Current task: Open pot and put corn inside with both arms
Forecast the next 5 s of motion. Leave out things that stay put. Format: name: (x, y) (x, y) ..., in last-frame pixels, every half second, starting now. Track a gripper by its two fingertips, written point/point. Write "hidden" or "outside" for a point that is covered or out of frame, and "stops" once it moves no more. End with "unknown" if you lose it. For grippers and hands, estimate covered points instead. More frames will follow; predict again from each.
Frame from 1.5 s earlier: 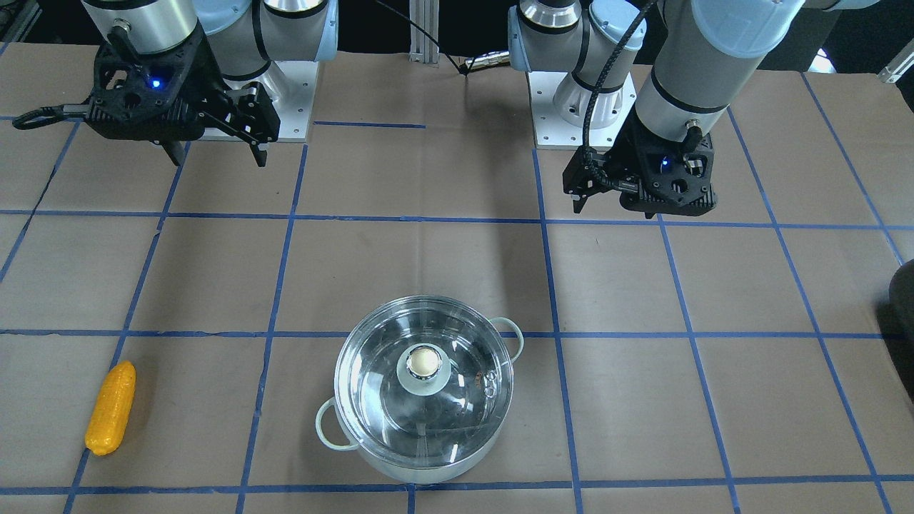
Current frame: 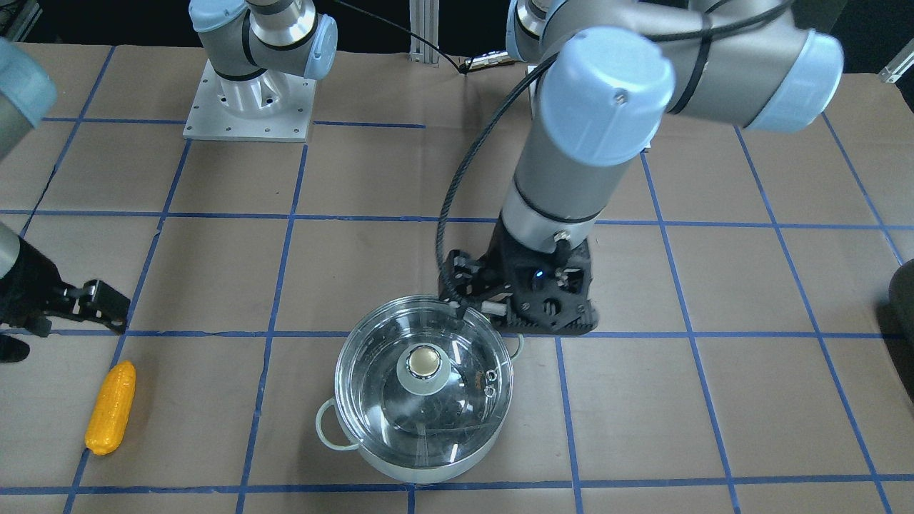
yellow corn cob: (110, 407) (110, 407) (110, 407) (100, 395) (84, 376) (187, 379) (356, 394) (391, 398) (409, 400) (428, 403) (428, 403)
glass pot lid with knob: (423, 378) (423, 378) (423, 378) (446, 379) (480, 380) (561, 381) (668, 384) (667, 390) (652, 397) (637, 404) (637, 404)
robot's left gripper: (540, 311)/(468, 309) (457, 357)/(389, 357) (451, 359)/(385, 359) (437, 364)/(397, 363) (463, 355)/(424, 354) (599, 358)/(560, 356) (699, 370)/(663, 367) (682, 380)/(651, 376) (663, 381)/(634, 378) (670, 389)/(631, 384) (693, 364)/(636, 358)
robot's right gripper: (124, 322)/(52, 325) (146, 395)/(87, 402) (149, 405)/(97, 411) (134, 410)/(109, 412) (102, 386)/(75, 388) (184, 381)/(155, 383) (380, 386)/(352, 387) (436, 397)/(410, 398) (443, 394)/(418, 395) (444, 401)/(420, 402) (453, 381)/(393, 385)

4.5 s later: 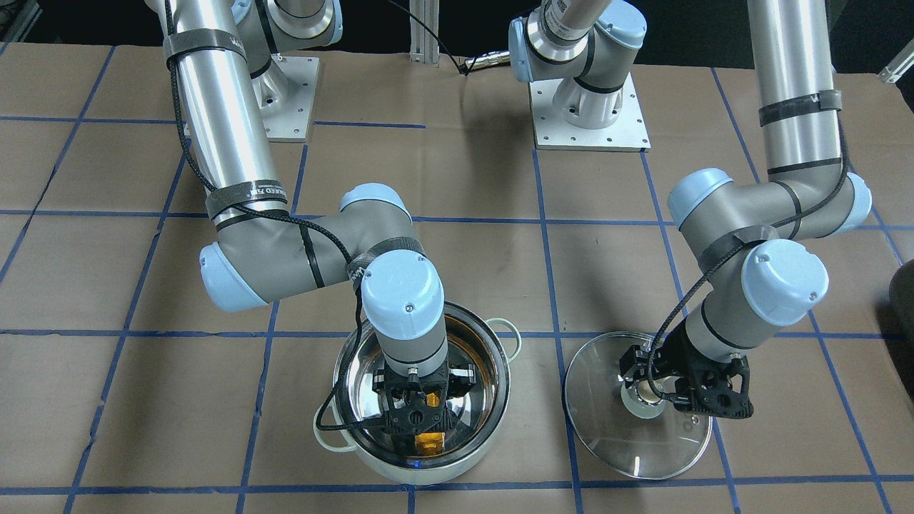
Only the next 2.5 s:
robot's left gripper: (670, 389)/(630, 384) (693, 363)/(636, 357) (702, 288)/(638, 281) (672, 253)/(605, 244) (658, 246)/(591, 237) (650, 229)/(583, 222)
robot's right gripper: (444, 401)/(420, 402) (453, 380)/(392, 384) (392, 302)/(321, 302) (265, 187)/(190, 184) (256, 170)/(183, 169) (253, 173)/(178, 173)

